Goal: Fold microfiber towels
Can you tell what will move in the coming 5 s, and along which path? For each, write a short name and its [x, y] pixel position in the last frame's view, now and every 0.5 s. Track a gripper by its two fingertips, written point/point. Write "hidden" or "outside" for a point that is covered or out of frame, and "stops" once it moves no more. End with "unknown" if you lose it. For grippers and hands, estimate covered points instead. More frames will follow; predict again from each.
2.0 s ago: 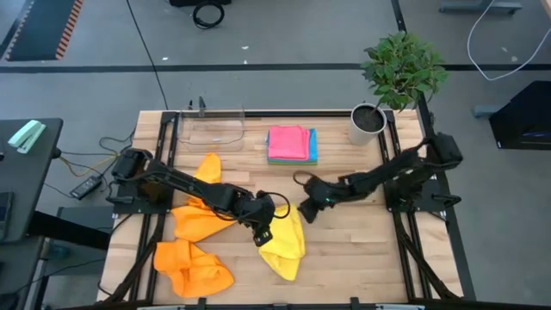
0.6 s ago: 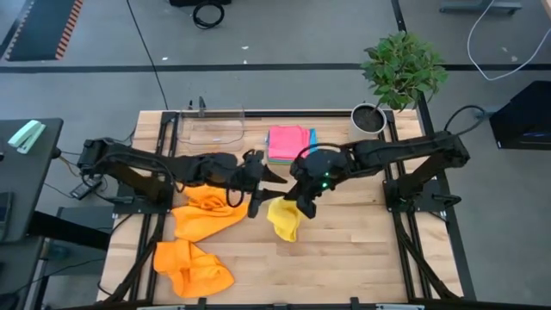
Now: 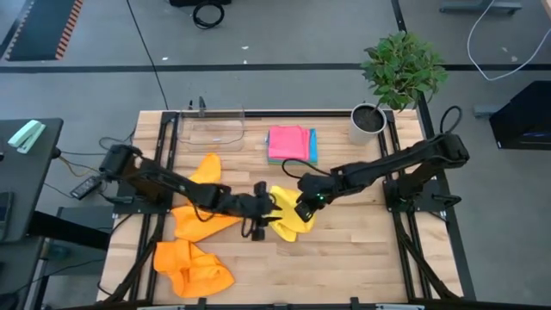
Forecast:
yellow microfiber towel: [290, 213] [290, 214] [290, 214] [292, 210] [293, 206] [294, 201] [308, 229] stops
robot's left gripper: [282, 209]/[282, 217] [299, 198]/[298, 210] [297, 203]/[297, 209] [283, 188]/[283, 189] [253, 128]/[253, 128] [254, 221]/[254, 221] [257, 247]/[259, 250] [270, 219]/[272, 224] [269, 232]/[270, 232] stops
robot's right gripper: [300, 210]/[300, 210] [301, 212]/[301, 212] [301, 211]/[301, 211] [317, 191]/[317, 191] [340, 130]/[340, 130] [352, 218]/[352, 218] [361, 254]/[363, 253] [356, 226]/[360, 224] [346, 202]/[346, 202] [353, 200]/[355, 200] [346, 203]/[352, 203]

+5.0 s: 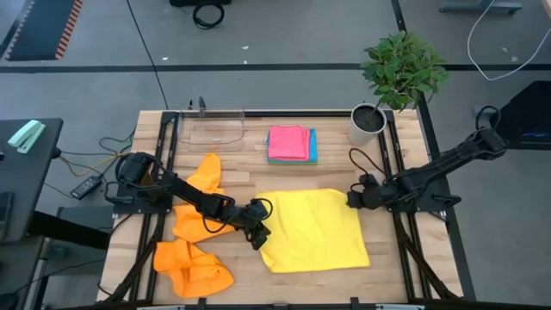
yellow microfiber towel: [312, 231] [312, 228] [316, 220] [321, 211] [322, 211] [318, 217] [316, 221] [318, 221] [321, 222] [314, 247] [311, 253]
robot's left gripper: [270, 233]/[270, 233] [270, 233]/[270, 233] [271, 231]/[271, 231] [278, 200]/[279, 200] [275, 203]/[275, 204] [266, 242]/[266, 243] [277, 245]/[277, 245] [280, 218]/[280, 218] [278, 218]/[278, 218] [269, 266]/[269, 267] [276, 272]/[274, 277]
robot's right gripper: [346, 203]/[352, 203] [339, 190]/[340, 189] [352, 180]/[352, 180] [356, 169]/[356, 169] [347, 170]/[354, 168] [336, 219]/[337, 218] [331, 219]/[332, 218] [326, 233]/[327, 231] [309, 255]/[310, 254] [321, 286]/[322, 284] [322, 308]/[324, 306]

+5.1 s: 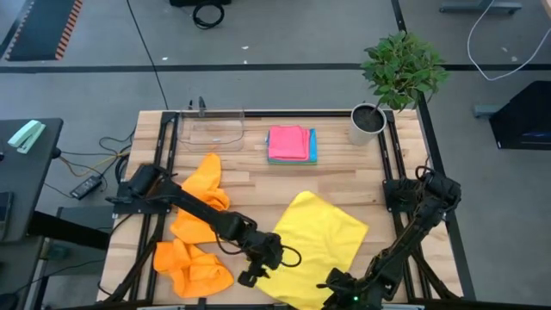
robot's left gripper: [272, 271]/[268, 278] [258, 272]/[246, 280] [257, 272]/[249, 278] [257, 272]/[249, 278] [256, 273]/[250, 277] [252, 273]/[248, 276] [254, 273]/[244, 277] [252, 274]/[247, 276] [249, 273]/[249, 273] [260, 268]/[260, 268] [281, 263]/[281, 263]
robot's right gripper: outside/[324, 305] outside/[325, 302] outside/[325, 306] outside/[319, 307] outside/[316, 308] outside/[315, 308] outside/[315, 308] outside/[315, 308] outside [345, 293]/[346, 291] [356, 254]/[358, 252]

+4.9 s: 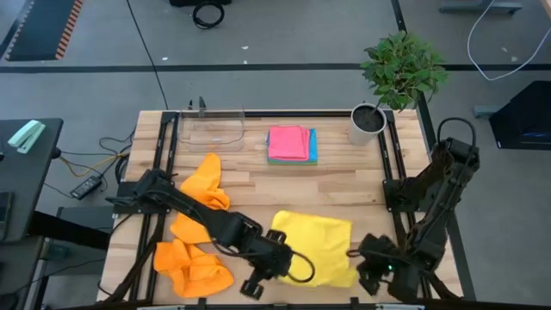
robot's left gripper: [277, 274]/[277, 274] [277, 225]/[277, 225] [281, 217]/[281, 218] [279, 209]/[279, 210] [276, 204]/[277, 211] [291, 219]/[291, 220] [279, 194]/[283, 203] [277, 200]/[280, 209] [278, 203]/[279, 211] stops
robot's right gripper: [357, 269]/[358, 267] [351, 228]/[352, 226] [350, 229]/[351, 227] [348, 222]/[349, 221] [345, 219]/[350, 215] [353, 231]/[356, 229] [348, 231]/[353, 228] stops

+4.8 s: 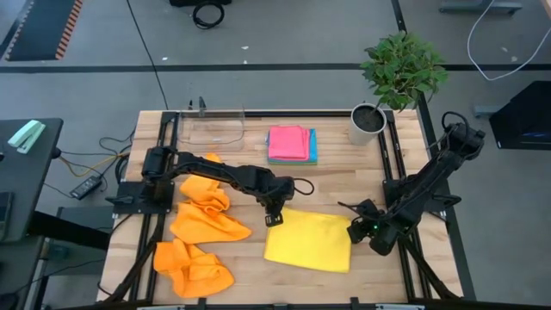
robot's left gripper: [278, 206]/[279, 208] [279, 207]/[279, 207] [275, 204]/[275, 205] [274, 198]/[274, 199] [275, 194]/[277, 199] [276, 214]/[276, 215] [279, 253]/[279, 255] [281, 237]/[281, 237] [280, 253]/[280, 253] [283, 257]/[283, 258] [284, 263]/[280, 273]
robot's right gripper: [348, 229]/[354, 226] [347, 225]/[349, 224] [345, 222]/[345, 222] [344, 216]/[345, 215] [341, 211]/[348, 208] [333, 246]/[333, 246] [345, 216]/[345, 216] [339, 233]/[339, 232] [344, 211]/[344, 210] [337, 236]/[337, 236] [335, 268]/[335, 268]

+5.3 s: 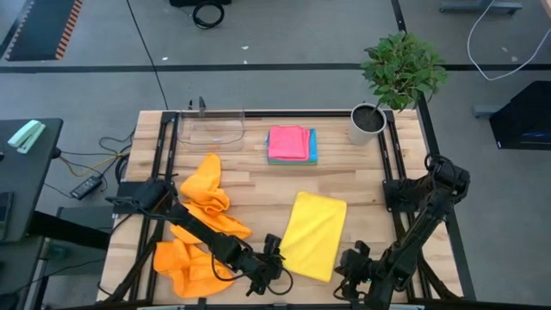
robot's left gripper: [285, 259]/[281, 272] [284, 256]/[281, 267] [283, 255]/[281, 266] [283, 255]/[281, 265] [283, 254]/[282, 264] [282, 259]/[282, 260] [281, 269]/[281, 270] [283, 230]/[283, 230] [284, 226]/[284, 227] [284, 219]/[285, 219] [284, 218]/[285, 219]
robot's right gripper: [336, 270]/[336, 270] [326, 296]/[325, 292] [328, 293]/[326, 280] [328, 289]/[327, 276] [327, 283]/[327, 278] [330, 282]/[330, 282] [335, 270]/[335, 270] [332, 233]/[332, 232] [331, 225]/[332, 225] [332, 224]/[332, 223] [330, 222]/[335, 217]

